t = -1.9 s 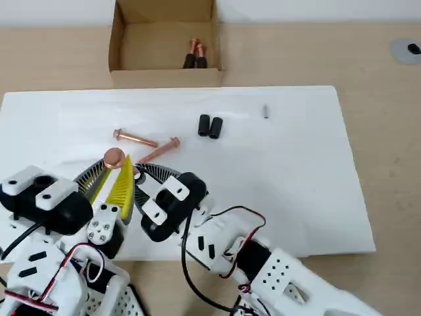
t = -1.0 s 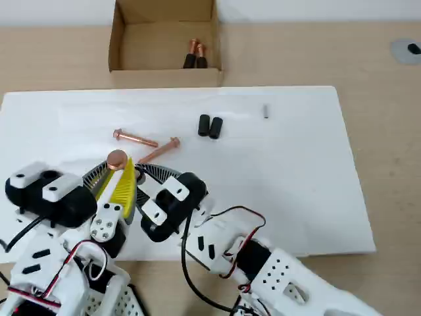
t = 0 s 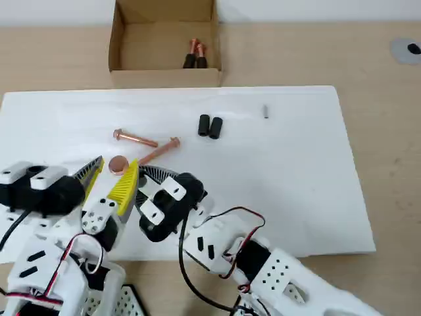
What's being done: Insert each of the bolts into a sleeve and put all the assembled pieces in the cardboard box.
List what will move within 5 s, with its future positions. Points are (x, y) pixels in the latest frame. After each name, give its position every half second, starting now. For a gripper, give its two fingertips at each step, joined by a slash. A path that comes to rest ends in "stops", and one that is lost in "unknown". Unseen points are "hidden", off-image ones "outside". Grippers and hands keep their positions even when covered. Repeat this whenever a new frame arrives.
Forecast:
copper bolt: (129, 174) (139, 176) (151, 169) (170, 122) hidden hidden hidden hidden (184, 54) stops
black sleeve: (139, 180) (144, 179) (151, 169) (169, 121) hidden hidden hidden hidden hidden hidden hidden
left gripper: (102, 157)/(136, 159) (85, 174)/(121, 177) (65, 184)/(103, 184) (31, 165)/(70, 153) (51, 158)/(84, 148) (64, 160)/(94, 152) (69, 159)/(98, 153) (73, 157)/(101, 153) (83, 152)/(103, 153) (114, 138)/(106, 156) (123, 126)/(112, 145)
right gripper: (133, 184)/(138, 166) (135, 183)/(143, 166) (141, 173)/(152, 157) (159, 124)/(175, 109) outside (174, 25)/(189, 18) (178, 36)/(192, 27) (183, 49)/(196, 38) (186, 59)/(200, 45) (186, 57)/(202, 39) (188, 56)/(205, 38)

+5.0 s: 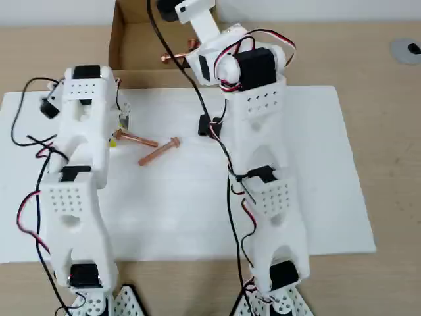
copper bolt: (135, 138) (137, 135) (127, 126) (101, 113) (91, 151) (85, 174) (84, 182) (82, 182) (68, 161) (67, 135) (72, 109)
black sleeve: (204, 125) (204, 125) (204, 125) (204, 125) (204, 125) (204, 125) (204, 125) (201, 121) hidden hidden (213, 115)
black sleeve: (216, 128) (216, 128) (216, 128) (216, 128) (216, 128) hidden (228, 130) (228, 131) hidden hidden hidden
left gripper: (123, 126)/(112, 145) (122, 127)/(115, 140) (115, 115)/(109, 124) (89, 96)/(95, 91) (79, 139)/(94, 136) (70, 166)/(88, 165) (67, 176)/(86, 174) (66, 176)/(84, 174) (43, 160)/(64, 156) (36, 132)/(56, 129) (35, 102)/(52, 100)
right gripper: (188, 56)/(205, 38) (189, 56)/(206, 38) (189, 56)/(207, 39) (190, 58)/(212, 49) (190, 98)/(216, 93) (192, 123)/(223, 117) (194, 128)/(224, 124) (194, 123)/(212, 120) (188, 74)/(204, 71) (192, 84)/(211, 80) (200, 112)/(222, 106)

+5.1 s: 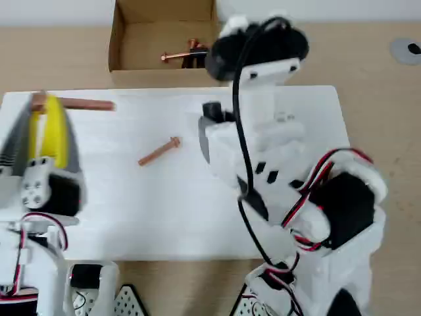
copper bolt: (72, 103) (102, 114) (131, 125) (143, 131) (141, 146) (147, 147) (147, 149) (142, 148) (140, 139) (138, 133) (138, 133)
copper bolt: (159, 151) (159, 151) (159, 151) (159, 151) (159, 151) (159, 151) (159, 151) (155, 148) (149, 143) (145, 140) (145, 140)
black sleeve: (213, 115) (194, 143) (176, 171) (168, 182) (169, 182) (169, 182) (168, 184) (168, 185) (168, 185) (169, 183) (177, 177)
left gripper: (34, 95)/(51, 94) (70, 98)/(88, 100) (105, 101)/(125, 106) (123, 103)/(143, 109) (120, 119)/(140, 125) (125, 124)/(145, 130) (124, 129)/(143, 135) (117, 136)/(134, 141) (113, 139)/(125, 142) (117, 136)/(129, 139) (130, 128)/(145, 131)
right gripper: (201, 118)/(224, 111) (184, 146)/(203, 136) (167, 175)/(182, 161) (160, 186)/(173, 171) (160, 186)/(173, 171) (160, 186)/(173, 171) (159, 187)/(173, 172) (159, 188)/(172, 173) (159, 188)/(172, 173) (160, 187)/(174, 171) (168, 180)/(182, 165)

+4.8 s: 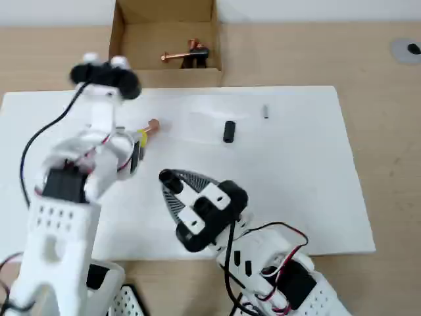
copper bolt: (138, 133) (138, 133) (138, 133) (138, 133) hidden hidden (104, 47) (101, 132) (122, 133) (136, 154) (137, 155)
copper bolt: (145, 140) (145, 140) (146, 140) (154, 144) (168, 162) (172, 172) stops
black sleeve: (171, 181) (186, 170) (201, 159) (210, 152) (210, 150) (210, 147) (205, 148) (168, 170) (159, 177) stops
left gripper: (128, 130)/(143, 131) (135, 126)/(148, 130) (142, 123)/(153, 129) (146, 118)/(155, 126) (141, 116)/(149, 123) (140, 82)/(149, 88) (105, 37)/(124, 39) (84, 116)/(105, 112) (104, 120)/(123, 117) (117, 140)/(138, 139) (119, 139)/(140, 138)
right gripper: (162, 185)/(176, 170) (177, 173)/(192, 159) (192, 161)/(208, 148) (201, 154)/(218, 142) (201, 153)/(218, 140) (201, 149)/(218, 137) (195, 151)/(212, 138) (159, 175)/(173, 158) (149, 184)/(162, 166) stops

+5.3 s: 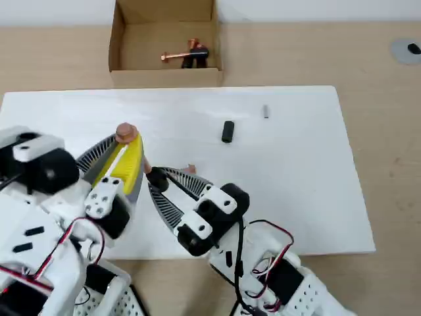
copper bolt: (137, 151) (139, 149) (147, 154) (149, 161) (152, 171) (166, 173) (184, 120) hidden (187, 18) (187, 40) (188, 49)
black sleeve: (157, 179) (157, 179) (159, 179) (158, 179) (158, 180) (166, 173) (184, 120) hidden (188, 20) (188, 41) hidden
left gripper: (118, 134)/(139, 134) (121, 132)/(141, 131) (131, 139)/(151, 140) (142, 154)/(166, 160) (137, 165)/(168, 173) (112, 159)/(137, 163) (105, 146)/(111, 147) (110, 154)/(115, 155) (118, 156)/(123, 157) (123, 155)/(129, 157) (129, 167)/(138, 169)
right gripper: (148, 185)/(161, 167) (149, 184)/(162, 167) (150, 185)/(162, 167) (150, 185)/(162, 167) (151, 186)/(162, 167) (158, 177)/(171, 159) (173, 120)/(193, 110) (184, 29)/(203, 23) (181, 20)/(198, 16) (179, 44)/(196, 40) (182, 56)/(200, 48)

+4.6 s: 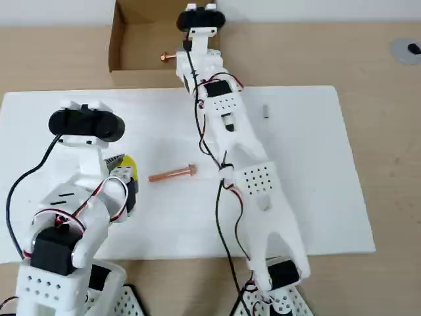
copper bolt: (187, 45) (188, 51) (187, 55) stops
copper bolt: (172, 173) (172, 173) (172, 173) (172, 173) (172, 173) (172, 173) hidden hidden (174, 184) hidden (114, 140)
black sleeve: (187, 46) hidden hidden (192, 65) stops
left gripper: (124, 155)/(130, 157) (131, 170)/(140, 172) (136, 182)/(149, 186) (142, 184)/(152, 195) (154, 172)/(163, 185) (168, 169)/(173, 182) (180, 167)/(186, 180) (185, 167)/(192, 181) (187, 170)/(194, 183) (177, 154)/(186, 164) (126, 131)/(141, 134)
right gripper: (180, 49)/(195, 45) (183, 58)/(202, 49) (185, 65)/(207, 50) (218, 54)/(242, 46) (285, 29)/(318, 22) (304, 13)/(360, 12) (305, 11)/(369, 13) (305, 13)/(366, 16) (305, 13)/(366, 16) (305, 13)/(366, 16) (284, 38)/(333, 36)

